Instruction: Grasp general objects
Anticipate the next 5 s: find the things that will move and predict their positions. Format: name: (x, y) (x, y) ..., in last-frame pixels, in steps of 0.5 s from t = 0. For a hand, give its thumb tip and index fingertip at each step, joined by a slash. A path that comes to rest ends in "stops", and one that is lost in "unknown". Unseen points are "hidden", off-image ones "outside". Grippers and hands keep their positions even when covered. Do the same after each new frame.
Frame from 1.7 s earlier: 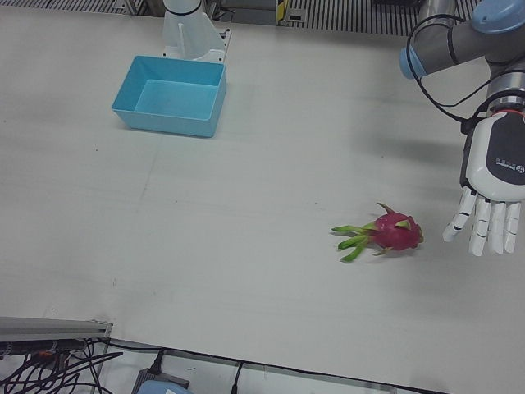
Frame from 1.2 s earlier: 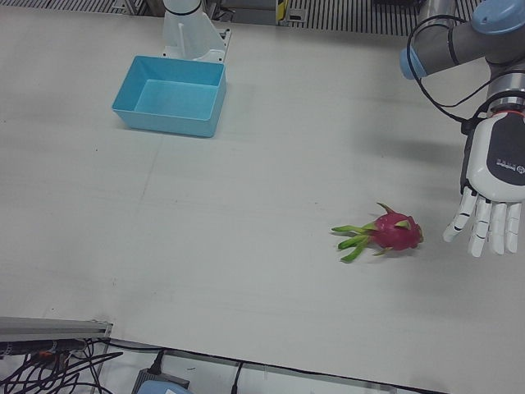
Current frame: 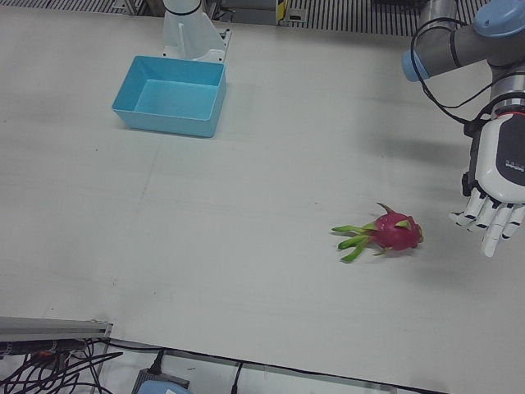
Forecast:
five-fingered robot hand: (475, 199)/(451, 216) (462, 192)/(453, 226) (450, 185)/(454, 236) (433, 183)/(434, 239) (421, 170)/(425, 241) (421, 167)/(426, 244) (436, 183)/(436, 251) (451, 199)/(447, 258) (453, 203)/(448, 260) (449, 202)/(445, 259) (436, 205)/(427, 257)

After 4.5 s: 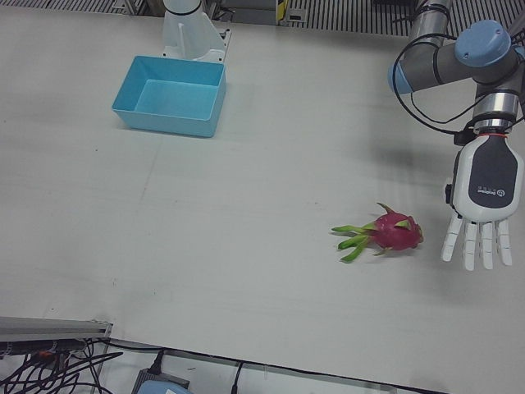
five-fingered robot hand: (449, 202)/(445, 259) (435, 205)/(427, 257) (422, 208)/(408, 256) (406, 210)/(391, 256) (392, 213)/(377, 255) (393, 213)/(378, 256) (394, 213)/(379, 256) (396, 213)/(382, 254) (398, 213)/(386, 252) (399, 212)/(389, 249) (399, 210)/(389, 246)

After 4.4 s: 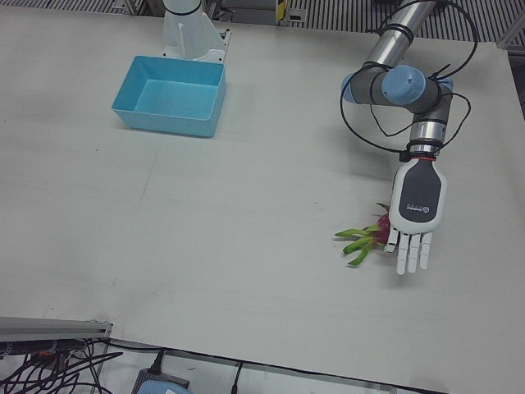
pink dragon fruit with green leaves: (386, 233) (384, 228) (382, 222) (380, 217) (380, 217) (380, 217) (380, 218) (380, 218) (380, 217) (371, 210) (351, 197)
five-fingered robot hand: (399, 213)/(389, 250) (399, 210)/(389, 246) (399, 208)/(389, 242) (399, 206)/(389, 240) (400, 206)/(387, 249) (402, 206)/(385, 259) (403, 206)/(385, 262) (402, 207)/(386, 255) (401, 206)/(389, 248) (391, 201)/(380, 238) (371, 190)/(356, 226)

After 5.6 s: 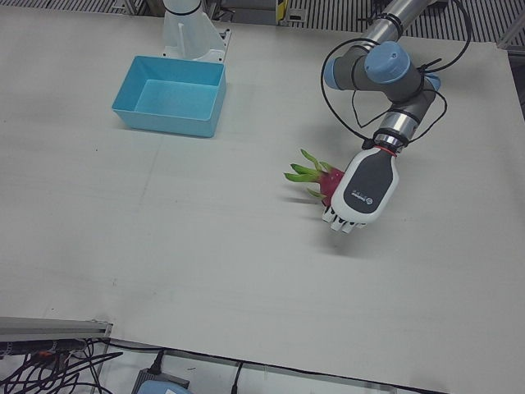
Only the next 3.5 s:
pink dragon fruit with green leaves: (327, 181) (294, 152) (252, 120) (204, 86) (172, 63) (143, 42) (152, 42) (163, 45)
five-fingered robot hand: (346, 178)/(327, 212) (311, 151)/(288, 182) (270, 123)/(240, 149) (222, 94)/(187, 114) (189, 73)/(152, 88) (159, 54)/(121, 64) (169, 58)/(130, 65) (180, 63)/(143, 68)

